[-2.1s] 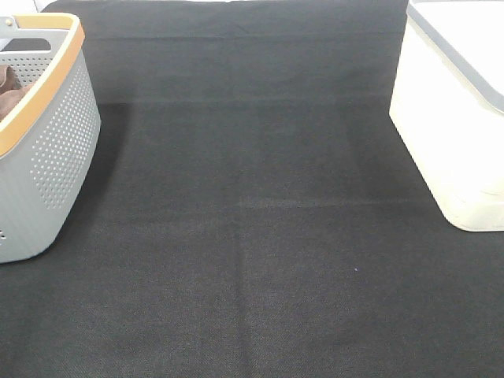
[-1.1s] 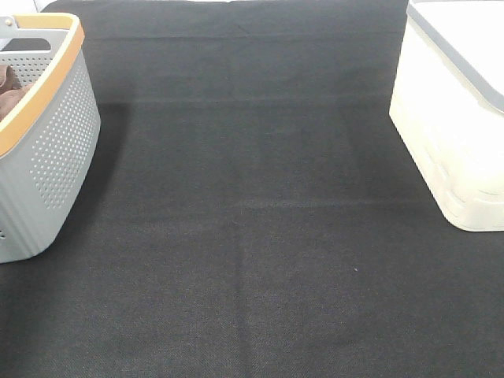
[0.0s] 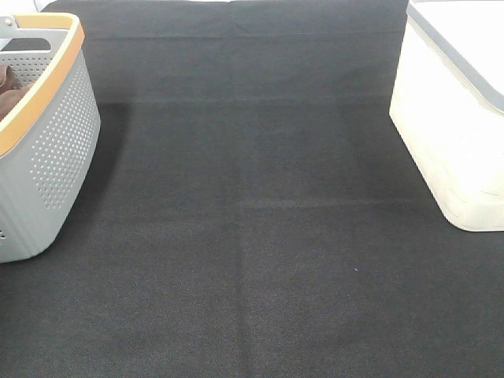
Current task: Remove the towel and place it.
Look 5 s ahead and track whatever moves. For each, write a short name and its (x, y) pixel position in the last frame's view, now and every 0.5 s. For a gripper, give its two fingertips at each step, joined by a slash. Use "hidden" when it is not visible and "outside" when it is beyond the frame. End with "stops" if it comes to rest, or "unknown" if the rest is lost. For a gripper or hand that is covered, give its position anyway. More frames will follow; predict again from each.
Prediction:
brown towel: (8, 102) (8, 102) (8, 102) (8, 101) (7, 95) (8, 78) (20, 51) (120, 59) (228, 60) (230, 62) (241, 62)
right gripper: outside outside outside outside outside outside outside outside outside (355, 118)/(404, 71) (286, 108)/(322, 79)

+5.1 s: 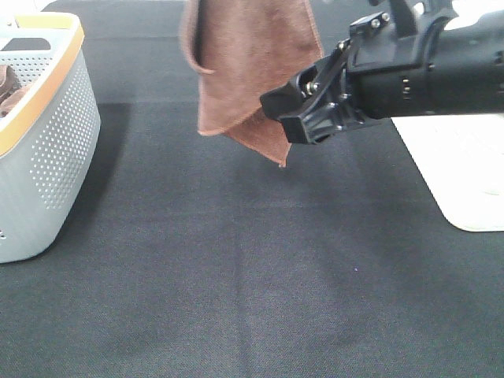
brown towel: (247, 61) (227, 70) (224, 72) (238, 91) (262, 133) (270, 127) (265, 96) (258, 61) (241, 58) (250, 83) (272, 120)
left gripper: outside outside outside outside outside (139, 3)/(146, 3) outside outside outside (165, 38)/(171, 39) (154, 99)/(161, 99)
right gripper: (263, 104)/(295, 82) (255, 91)/(280, 70) (258, 97)/(277, 80) (286, 129)/(295, 117) (337, 178)/(332, 172) (386, 78)/(380, 75) outside outside outside (342, 37)/(337, 36) (364, 89)/(358, 87)

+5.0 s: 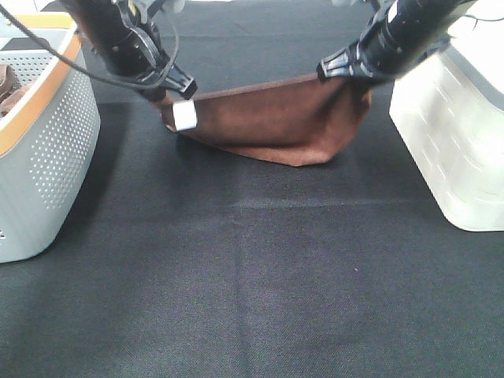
brown towel: (272, 120) (263, 143) (255, 167) (251, 187) (246, 197) (247, 208) (248, 219) (249, 224) stops
left gripper: (154, 99)/(161, 99) (148, 152)/(155, 152) (142, 204)/(149, 206) (144, 234)/(151, 236) (134, 269)/(142, 269) (118, 243)/(143, 254) (102, 218)/(144, 239) outside outside outside outside
right gripper: (364, 89)/(358, 87) (366, 141)/(360, 140) (368, 194)/(362, 193) (375, 234)/(368, 233) (375, 242)/(368, 240) (394, 226)/(364, 234) (414, 211)/(359, 227) outside outside outside outside

